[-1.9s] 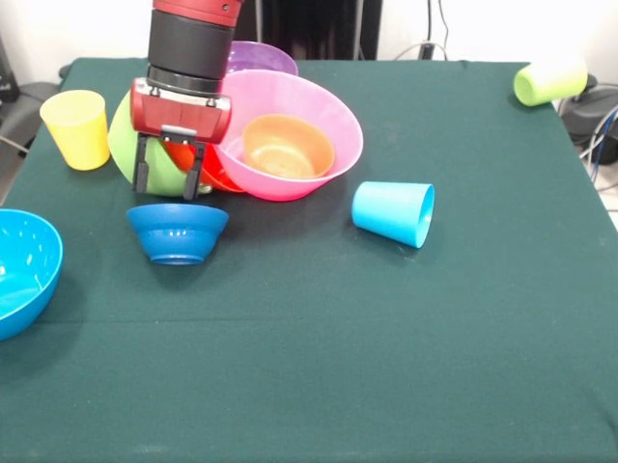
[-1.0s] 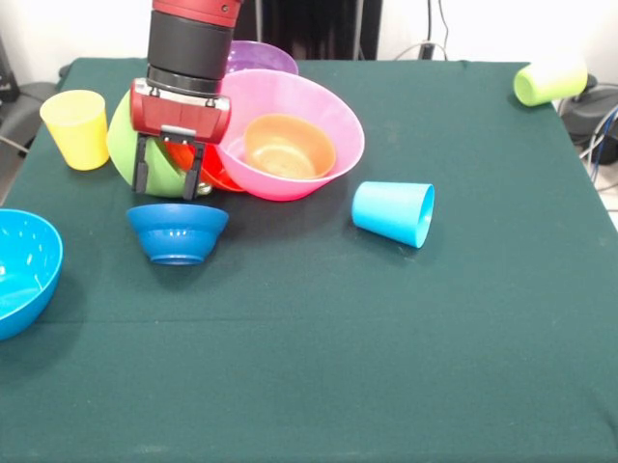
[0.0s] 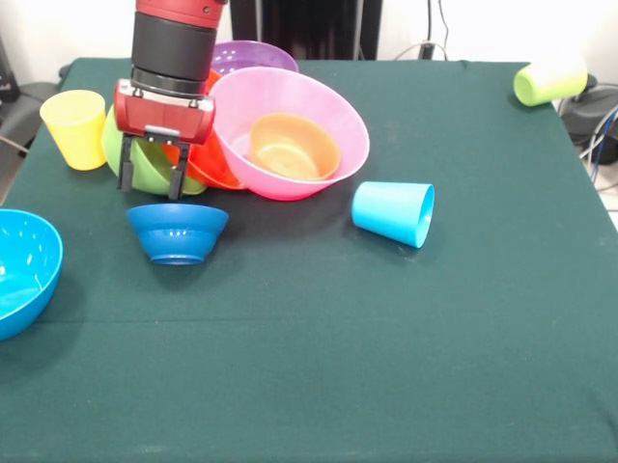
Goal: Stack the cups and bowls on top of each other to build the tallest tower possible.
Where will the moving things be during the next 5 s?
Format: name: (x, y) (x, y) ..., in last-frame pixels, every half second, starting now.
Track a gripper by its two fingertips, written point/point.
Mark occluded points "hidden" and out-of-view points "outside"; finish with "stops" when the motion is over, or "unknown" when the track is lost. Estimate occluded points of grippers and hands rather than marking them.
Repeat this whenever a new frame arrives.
yellow cup: (77, 128) (77, 128) (77, 128) (77, 128) (77, 128) (77, 128) (77, 128) (76, 128) (46, 114) hidden hidden
green bowl: (154, 138) (153, 136) (152, 135) (149, 134) (149, 134) (149, 134) (148, 133) (142, 135) (114, 144) (99, 149) (98, 150)
wide red-orange bowl: (205, 131) (205, 131) (205, 132) (205, 133) (206, 133) (206, 134) (206, 133) (213, 130) (226, 123) (234, 118) (236, 115)
large pink bowl: (289, 133) (290, 133) (292, 133) (294, 134) (295, 134) (296, 134) (301, 133) (309, 132) (316, 132) (323, 130) (329, 130)
small orange bowl: (294, 150) (295, 150) (296, 150) (299, 150) (299, 150) (301, 150) (307, 149) (313, 148) (319, 148) (326, 145) (332, 144)
gripper: (172, 197)/(135, 191) (174, 198)/(138, 193) (173, 200)/(137, 195) (184, 201)/(147, 197) (182, 203)/(144, 199) (186, 203)/(149, 199) (195, 201)/(158, 197) (204, 196)/(168, 193) (232, 192)/(196, 190) (248, 185)/(213, 183) (245, 180)/(211, 177)

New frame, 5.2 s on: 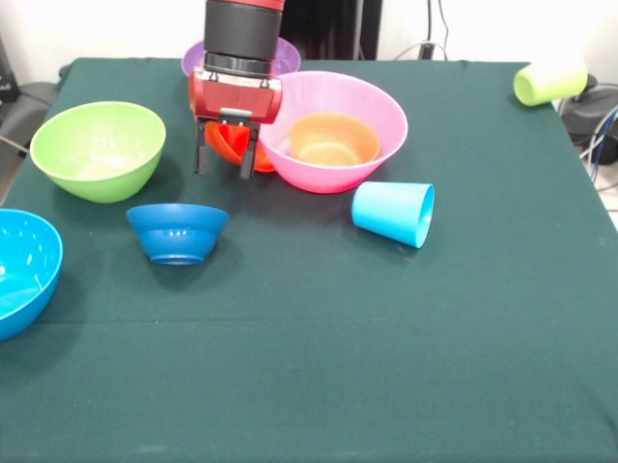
green bowl: (98, 150) (98, 150) (98, 150) (98, 150) (94, 151) (80, 154) stops
wide red-orange bowl: (236, 114) (242, 109) (254, 102) (260, 95) (253, 101) (213, 130) (215, 132) (215, 132) (215, 132) (215, 132) (208, 130)
large pink bowl: (330, 130) (336, 131) (346, 132) (353, 130) (355, 129) (358, 126) (358, 126) (358, 126) (358, 126) (355, 128) (342, 135)
small orange bowl: (334, 145) (340, 146) (351, 145) (358, 143) (360, 142) (365, 140) (365, 140) (365, 140) (365, 140) (362, 141) (348, 149)
gripper: (244, 177)/(210, 174) (250, 171)/(217, 168) (273, 167)/(240, 162) (281, 160)/(248, 155) (286, 156)/(252, 150) (295, 149)/(262, 141) (314, 143)/(282, 135) (313, 140)/(282, 132) (309, 140)/(278, 130) (299, 139)/(268, 130) (265, 134)/(234, 125)

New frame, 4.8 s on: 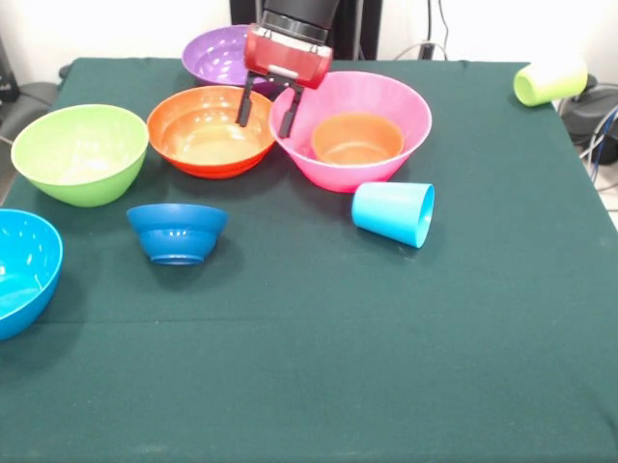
wide red-orange bowl: (213, 131) (200, 127) stops
large pink bowl: (351, 130) (330, 142) stops
small orange bowl: (357, 144) (334, 157) stops
light blue cup: (395, 211) (387, 230) (383, 236) (387, 230) (390, 222) stops
gripper: (279, 136)/(248, 127) (257, 135)/(226, 125) (246, 133)/(215, 124) (234, 130)/(201, 120) (232, 142)/(199, 132) (221, 156)/(188, 145) (218, 172)/(186, 158) (237, 175)/(205, 161) (240, 178)/(209, 163) (238, 183)/(209, 167) (231, 179)/(203, 163)

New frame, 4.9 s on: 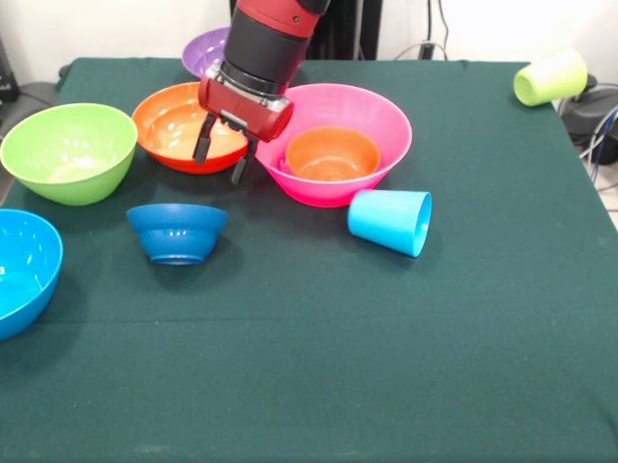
gripper: (233, 182)/(205, 166) (184, 142)/(158, 125) (149, 118)/(124, 99) (159, 115)/(135, 97) (165, 115)/(142, 97) (184, 111)/(161, 93) (189, 114)/(165, 96) (192, 116)/(168, 98) (198, 122)/(174, 105) (208, 133)/(184, 117) (200, 140)/(177, 125)

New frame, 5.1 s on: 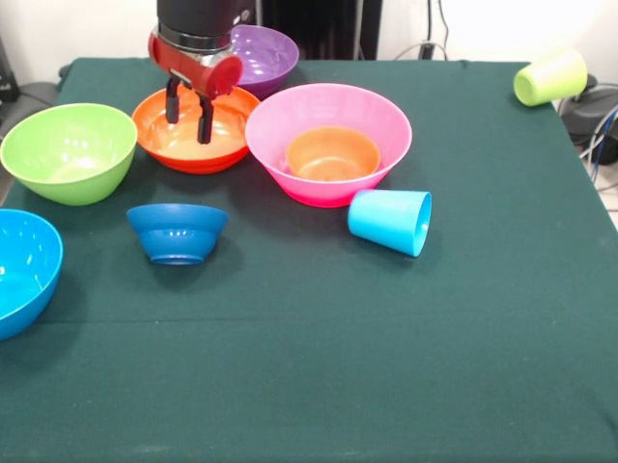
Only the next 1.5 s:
gripper: (199, 141)/(177, 126) (194, 146)/(172, 131) (166, 131)/(146, 117) (133, 106)/(116, 94)

